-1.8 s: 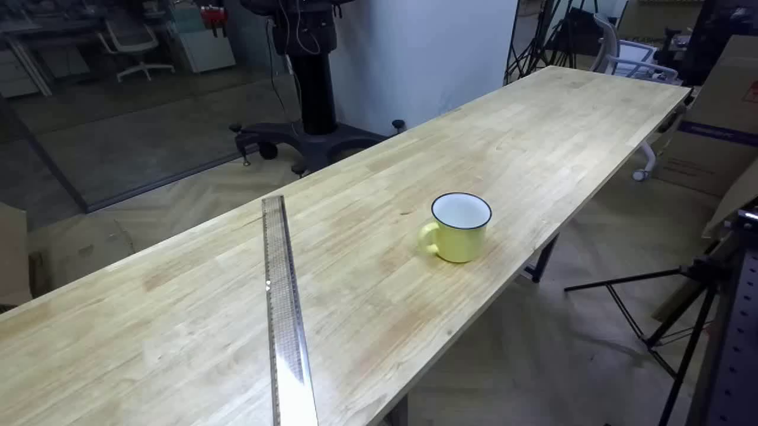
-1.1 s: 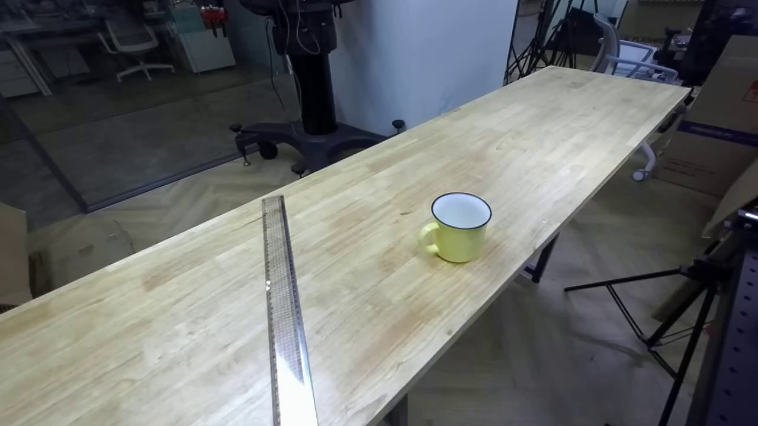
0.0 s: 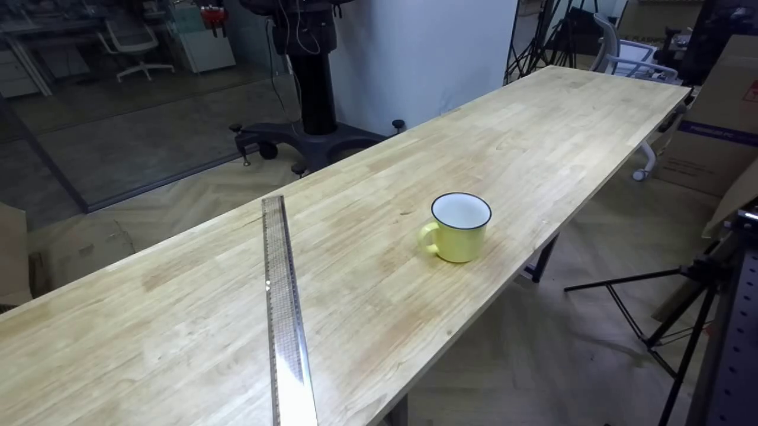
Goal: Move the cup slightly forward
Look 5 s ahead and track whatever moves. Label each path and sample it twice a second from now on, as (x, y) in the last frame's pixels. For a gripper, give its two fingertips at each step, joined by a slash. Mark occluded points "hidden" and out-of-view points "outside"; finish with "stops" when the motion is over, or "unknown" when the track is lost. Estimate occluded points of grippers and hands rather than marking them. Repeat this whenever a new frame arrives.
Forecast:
gripper: outside (569, 49)/(524, 55) (538, 89)/(493, 99) (519, 116)/(474, 127) (509, 126)/(466, 141) (481, 157)/(444, 181) (482, 165)/(451, 193) (510, 170)/(498, 206) (506, 156)/(496, 192) (503, 145)/(494, 182) (455, 145)/(445, 179)

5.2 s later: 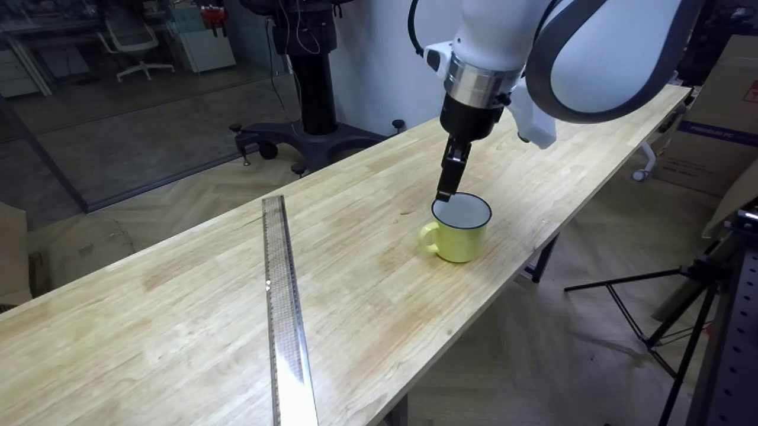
yellow enamel mug: (458, 227) (458, 227) (458, 227) (458, 227) (458, 227) (458, 227) (458, 227) (454, 227) (445, 223) (438, 212) (429, 203)
gripper: (450, 163)/(442, 198) (450, 167)/(442, 201) (452, 167)/(444, 201) (462, 174)/(450, 206) (473, 181)/(460, 212) (479, 191)/(467, 220) (467, 209)/(460, 227) (455, 218)/(454, 221) (453, 218)/(452, 221) (453, 216)/(452, 219) (439, 187)/(437, 190)

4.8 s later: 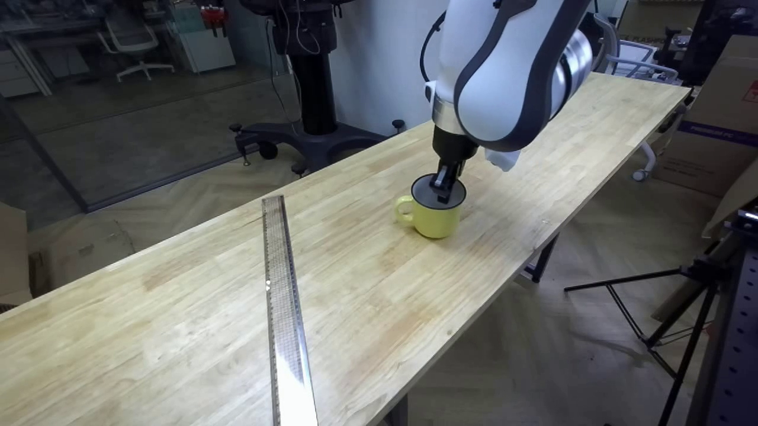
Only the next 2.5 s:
yellow enamel mug: (434, 206) (421, 200) (409, 194) (398, 188) (395, 187) (389, 183)
gripper: (445, 198)/(443, 201) (438, 186)/(436, 188) (430, 187)/(427, 189) (418, 187)/(415, 188) (414, 179)/(397, 187) (414, 161)/(383, 175)

